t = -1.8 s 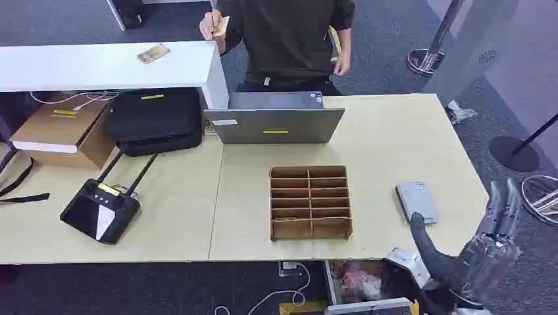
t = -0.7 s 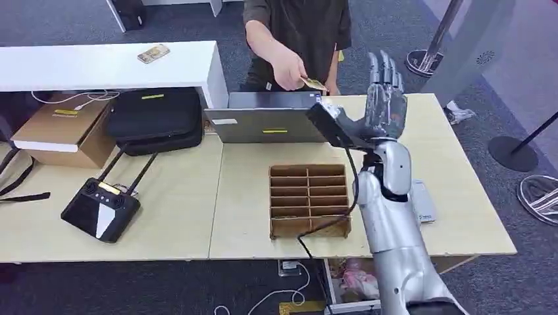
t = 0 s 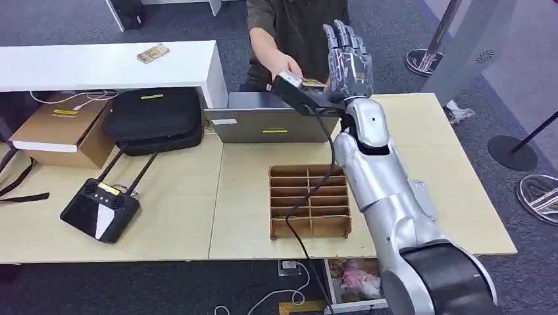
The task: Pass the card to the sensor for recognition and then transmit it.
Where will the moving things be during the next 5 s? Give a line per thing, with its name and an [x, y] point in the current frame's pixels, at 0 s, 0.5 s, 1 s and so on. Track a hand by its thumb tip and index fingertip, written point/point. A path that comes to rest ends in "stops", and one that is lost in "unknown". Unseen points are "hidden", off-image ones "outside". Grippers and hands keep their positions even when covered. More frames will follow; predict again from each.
yellow printed card: [312, 84] [315, 70] [316, 69] [315, 76] [321, 81] [360, 82] [410, 103] [417, 139] [426, 163] [431, 182] [422, 193]
robot hand: [307, 90]/[326, 25] [314, 78]/[321, 51] [318, 74]/[322, 62] [320, 76]/[326, 63] [327, 78]/[336, 65] [364, 81]/[373, 69] [414, 101]/[423, 90] [422, 136]/[432, 126] [431, 160]/[439, 151] [436, 180]/[444, 171] [426, 192]/[434, 183]
human hand on the left: [302, 76]/[296, 82] [307, 68]/[302, 78] [281, 58]/[277, 69] [236, 48]/[231, 56] [200, 40]/[195, 46] [203, 39]/[199, 46] [202, 39]/[198, 46] [202, 39]/[199, 46] [202, 39]/[198, 46] [202, 40]/[198, 47] [223, 37]/[218, 44]

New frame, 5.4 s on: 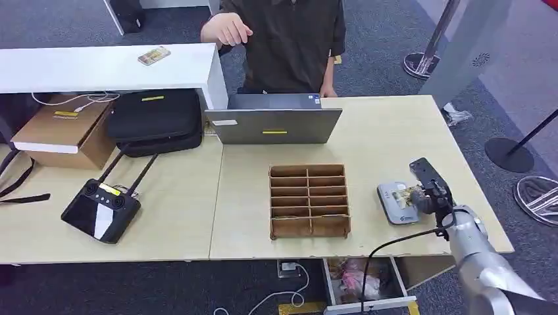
yellow printed card: [409, 196] [386, 147] [364, 97] [325, 57] [262, 30] [190, 55] [190, 55] [190, 55] [190, 55] hidden hidden
robot hand: [412, 197]/[420, 187] [389, 149]/[394, 139] [365, 102]/[369, 90] [341, 75]/[344, 56] [316, 77]/[320, 44] [321, 85]/[330, 47] [424, 83]/[437, 45] [473, 143]/[488, 94] [482, 209]/[494, 163] [443, 212]/[446, 163] [405, 214]/[399, 162]
human hand on the left: [251, 33]/[245, 41] [285, 49]/[279, 60] [320, 65]/[313, 78] [317, 60]/[311, 73] [259, 24]/[255, 32] [188, 32]/[179, 30] [150, 49]/[131, 58] [168, 46]/[136, 49] [170, 49]/[144, 51] [192, 58]/[173, 65] [214, 67]/[203, 78]

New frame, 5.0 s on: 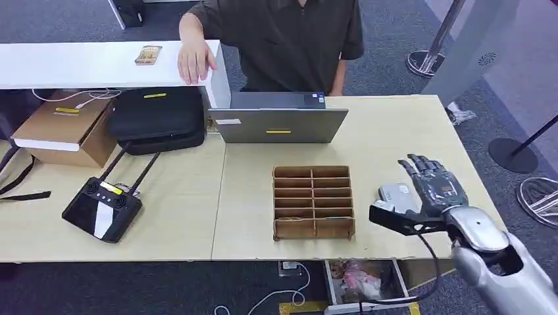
robot hand: [405, 214]/[399, 162] [393, 233]/[390, 182] [386, 237]/[386, 186] [359, 224]/[370, 176] [353, 223]/[366, 178] [376, 220]/[392, 172] [398, 216]/[417, 166] [414, 205]/[433, 151] [400, 221]/[404, 166] [417, 212]/[411, 156] [382, 214]/[398, 165]

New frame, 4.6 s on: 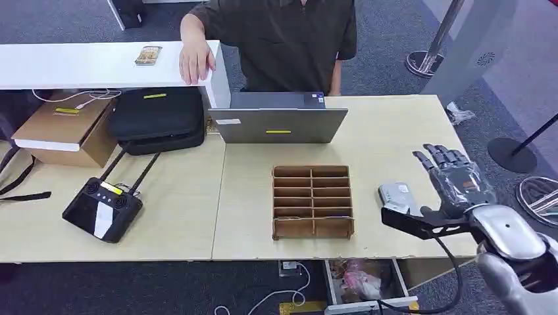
robot hand: [422, 209]/[415, 153] [371, 216]/[394, 168] [343, 218]/[375, 184] [336, 230]/[365, 187] [337, 236]/[359, 188] [343, 239]/[357, 189] [346, 244]/[354, 192] [345, 247]/[353, 196] [342, 249]/[350, 198] [337, 250]/[345, 199] [336, 244]/[346, 193]
human hand on the left: [214, 69]/[203, 79] [214, 68]/[203, 79] [214, 69]/[204, 79] [211, 57]/[199, 64] [211, 56]/[199, 63] [215, 62]/[202, 73] [217, 66]/[204, 79] stops

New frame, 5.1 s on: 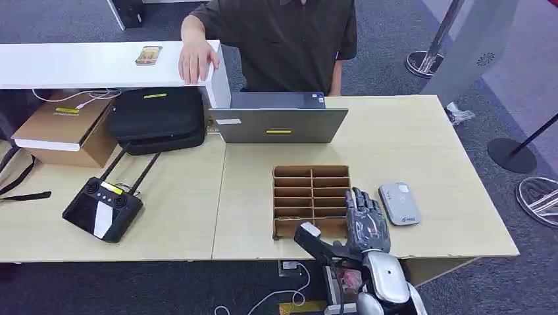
robot hand: [337, 243]/[347, 191] [338, 242]/[350, 192] [337, 238]/[349, 187] [342, 236]/[353, 187] [353, 235]/[360, 199] [364, 232]/[365, 214] [360, 241]/[366, 201] [347, 244]/[353, 195] [335, 242]/[340, 193] [328, 240]/[332, 192] [338, 240]/[344, 189]

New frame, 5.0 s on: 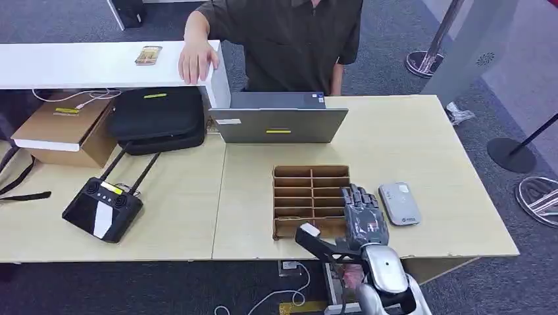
wooden slotted organizer: [311, 202] [311, 202] [311, 202] [311, 202] [311, 204] [311, 206] [311, 209] [312, 211] stops
yellow printed card: [331, 218] [331, 218] [331, 218] [331, 218] [333, 218] [334, 218] [336, 218] hidden hidden [326, 233] [326, 233]
robot hand: [338, 240]/[344, 189] [348, 242]/[354, 193] [345, 242]/[352, 194] [342, 243]/[350, 194] [341, 237]/[347, 198] [340, 229]/[344, 203] [342, 223]/[343, 207] [350, 225]/[350, 207] [356, 224]/[358, 199] [358, 229]/[367, 189] [360, 246]/[374, 195]

